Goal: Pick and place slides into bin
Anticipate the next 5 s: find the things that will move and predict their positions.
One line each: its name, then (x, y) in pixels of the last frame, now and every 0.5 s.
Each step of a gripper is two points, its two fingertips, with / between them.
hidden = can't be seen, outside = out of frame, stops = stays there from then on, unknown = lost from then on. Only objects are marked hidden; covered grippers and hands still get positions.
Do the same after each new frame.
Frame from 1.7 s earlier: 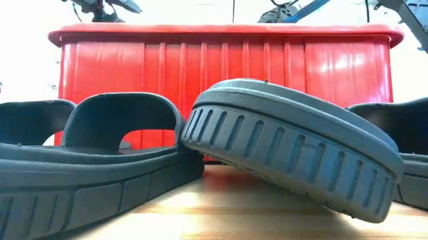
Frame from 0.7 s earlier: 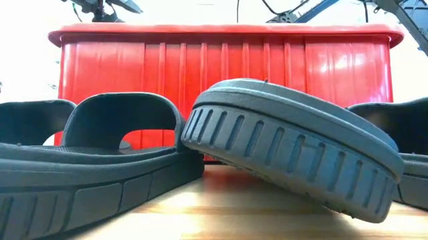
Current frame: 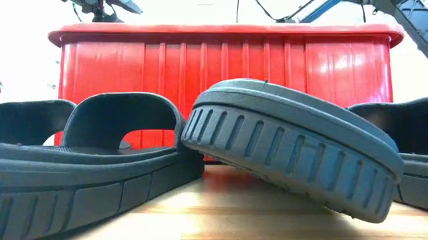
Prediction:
left gripper: (100, 67)/(120, 67) (100, 68)/(120, 68) (100, 68)/(120, 68) (100, 68)/(120, 68) (100, 68)/(120, 68) (100, 68)/(120, 68) (100, 67)/(120, 67) (99, 63)/(120, 63) (96, 55)/(118, 55) (83, 48)/(106, 48) (66, 44)/(87, 44)
right gripper: (261, 108)/(277, 108) (259, 112)/(276, 112) (258, 109)/(277, 109) (257, 108)/(278, 108) (256, 108)/(280, 108) (254, 108)/(282, 108) (253, 103)/(281, 103) (245, 75)/(274, 75) (241, 57)/(272, 57) outside outside

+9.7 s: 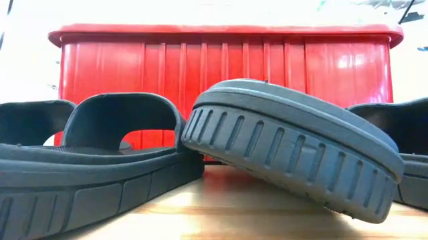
left gripper: outside outside outside (152, 81)/(168, 81) (154, 99)/(170, 99) (153, 110)/(170, 110) (150, 110)/(173, 110) (148, 111)/(175, 111) (148, 109)/(176, 109) (148, 106)/(178, 106) (153, 91)/(182, 91)

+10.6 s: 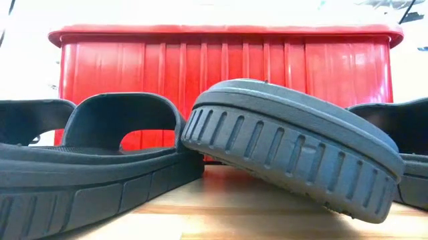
left gripper: outside outside (174, 72)/(190, 72) (172, 82)/(188, 82) (171, 93)/(187, 93) (169, 101)/(185, 101) (169, 107)/(185, 107) (169, 107)/(185, 107) (169, 107)/(185, 107) (167, 113)/(183, 113) (166, 115)/(183, 115)

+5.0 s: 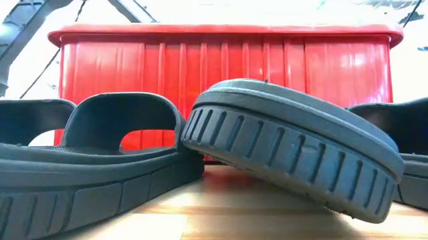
left gripper: (166, 115)/(183, 115) (161, 115)/(188, 115) (160, 114)/(189, 114) (163, 111)/(191, 111) (171, 97)/(200, 97) (179, 70)/(210, 70) (178, 45)/(209, 45) outside outside outside outside

